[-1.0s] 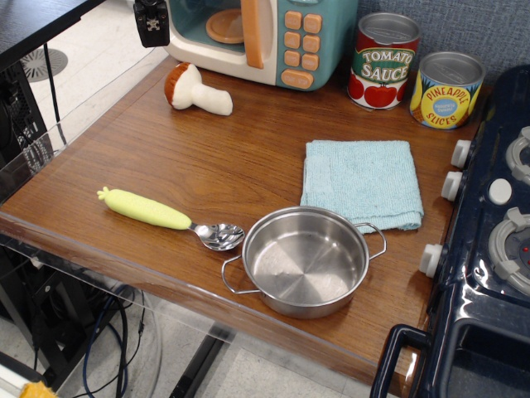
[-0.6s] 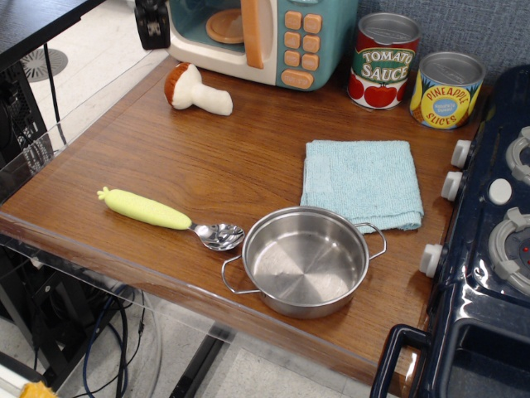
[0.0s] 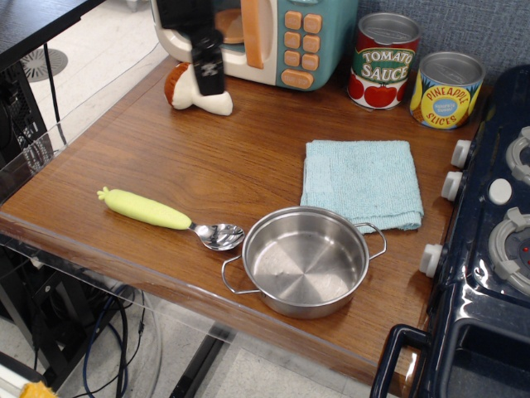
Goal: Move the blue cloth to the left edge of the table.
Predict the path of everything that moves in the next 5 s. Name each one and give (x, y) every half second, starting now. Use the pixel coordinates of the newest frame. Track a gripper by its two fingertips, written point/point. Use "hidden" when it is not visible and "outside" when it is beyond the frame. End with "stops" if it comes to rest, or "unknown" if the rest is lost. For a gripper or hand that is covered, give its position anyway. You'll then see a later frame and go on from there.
light blue cloth: (362, 184) (362, 184) (362, 184) (362, 184) (362, 184) (318, 166) (267, 144) (211, 140) (147, 149) (120, 155) (125, 155)
plush toy mushroom: (195, 90) (195, 90) (195, 90) (195, 90) (195, 90) (195, 90) (194, 90) (159, 80) (151, 80) stops
black robot gripper: (212, 94)/(214, 88) (271, 126)/(272, 120) (325, 160)/(325, 153) (343, 186)/(343, 179) (349, 203)/(350, 197) (305, 183)/(306, 176) (253, 161)/(255, 154) (196, 157)/(199, 150) (130, 167)/(133, 161) (106, 165)/(109, 158) (115, 129)/(118, 124)

